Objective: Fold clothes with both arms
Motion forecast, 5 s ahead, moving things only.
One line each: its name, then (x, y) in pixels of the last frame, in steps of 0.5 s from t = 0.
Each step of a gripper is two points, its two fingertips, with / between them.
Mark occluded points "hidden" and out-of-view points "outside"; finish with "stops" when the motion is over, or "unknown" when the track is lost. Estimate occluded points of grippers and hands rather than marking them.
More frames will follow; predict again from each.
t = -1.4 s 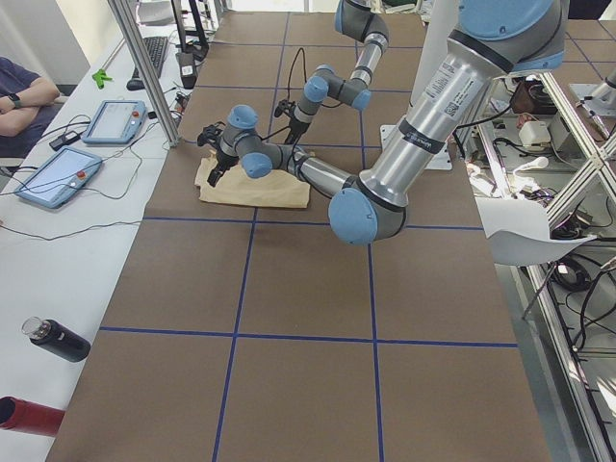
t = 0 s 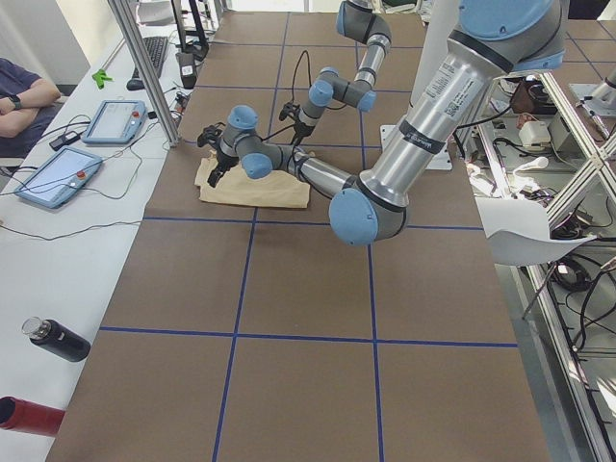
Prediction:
pale yellow garment: (254, 181) (267, 170) (279, 158) (292, 147) stops
robot's right gripper: (291, 150)/(291, 150) (296, 132)/(297, 132) (321, 116)/(321, 116) (317, 115)/(319, 112) (280, 119)/(287, 108) (262, 129)/(269, 114) (262, 133)/(270, 117) (265, 132)/(272, 116) (275, 117)/(279, 100) (277, 109)/(280, 93) (296, 125)/(300, 110)

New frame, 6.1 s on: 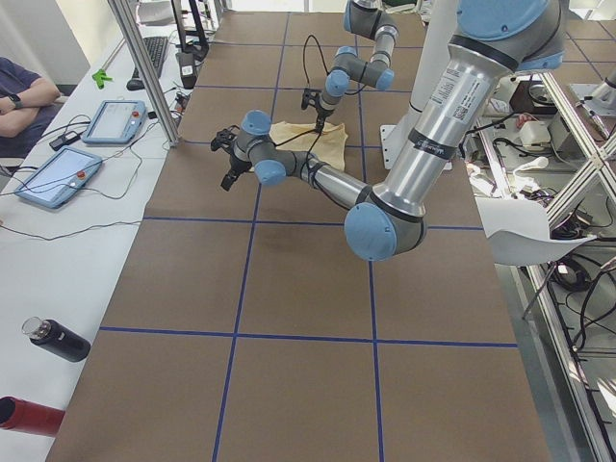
robot's left gripper: (227, 189)/(240, 173) (227, 188)/(241, 172) (242, 177)/(253, 159) (291, 159)/(295, 139) (327, 160)/(326, 140) (337, 165)/(335, 153) (342, 168)/(340, 155) (344, 168)/(342, 158) (343, 162)/(343, 162) stops
robot's right gripper: (317, 130)/(320, 113) (319, 119)/(322, 101) (315, 109)/(317, 93) (317, 103)/(319, 94) (320, 94)/(322, 90) (320, 94)/(322, 90) (320, 94)/(322, 90) (319, 94)/(322, 90) (317, 98)/(321, 93) (319, 113)/(325, 107) (324, 122)/(330, 115)

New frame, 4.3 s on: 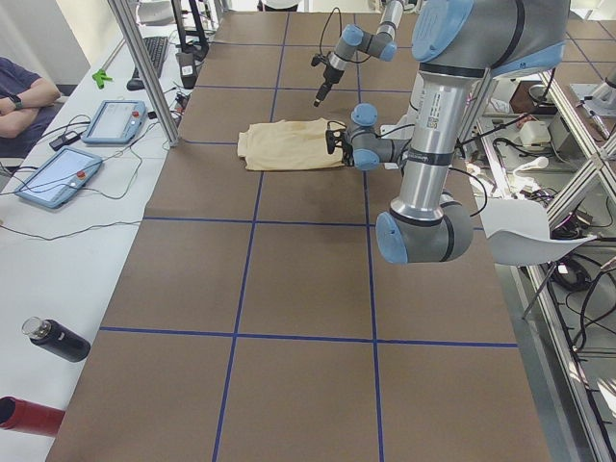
pale yellow garment: (293, 146) (293, 146) (293, 146) (293, 146) (293, 146) (293, 146) (294, 144) (297, 142) (310, 142) (313, 144) (305, 147)
robot's left gripper: (343, 162)/(343, 162) (344, 161)/(344, 160) (344, 160)/(344, 160) (344, 160)/(343, 159) (343, 160)/(343, 159) (343, 159)/(343, 159) (344, 158)/(344, 158) (349, 146)/(348, 146) (369, 123)/(369, 122) (339, 138)/(339, 137) (303, 152)/(303, 151)
robot's right gripper: (316, 106)/(321, 100) (323, 119)/(329, 112) (324, 123)/(329, 117) (324, 124)/(328, 120) (325, 124)/(327, 121) (326, 124)/(328, 122) (328, 123)/(328, 123) (329, 117)/(329, 117) (342, 98)/(342, 97) (321, 108)/(322, 107) (299, 109)/(299, 109)

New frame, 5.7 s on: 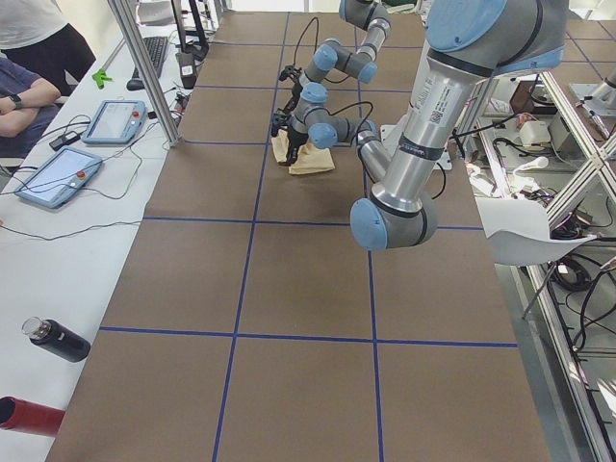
robot's left gripper: (285, 165)/(287, 158) (272, 167)/(279, 150) (271, 164)/(279, 148) (273, 160)/(281, 143) stops
robot's right gripper: (282, 118)/(285, 115) (286, 123)/(294, 113) (309, 139)/(316, 127) (296, 140)/(303, 127) (271, 135)/(279, 122) (267, 134)/(275, 122) (284, 135)/(291, 124) (288, 135)/(294, 125) (290, 133)/(293, 128) (287, 128)/(287, 128) (267, 124)/(267, 124)

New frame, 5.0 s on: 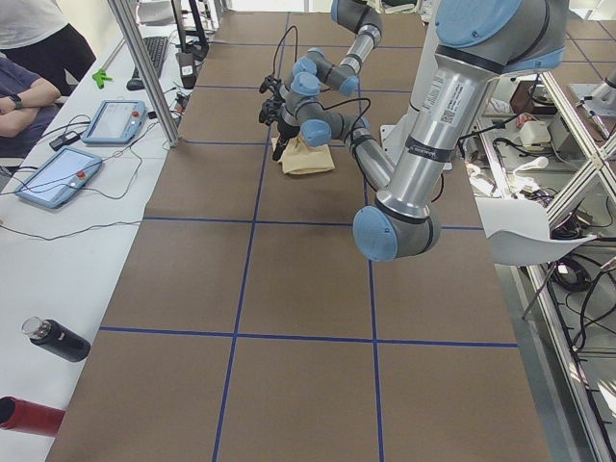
robot's left gripper: (275, 160)/(283, 143) (276, 157)/(284, 140) (278, 157)/(287, 139) (266, 165)/(283, 149) (250, 220)/(267, 199) (246, 292)/(262, 264) (269, 320)/(279, 285) (296, 326)/(300, 290) (292, 325)/(298, 289) (289, 320)/(297, 285) (288, 314)/(296, 280)
robot's right gripper: (268, 124)/(268, 124) (257, 124)/(257, 124) (253, 108)/(254, 106) (277, 55)/(279, 44) (307, 18)/(305, 9) (331, 5)/outside (337, 5)/outside stops

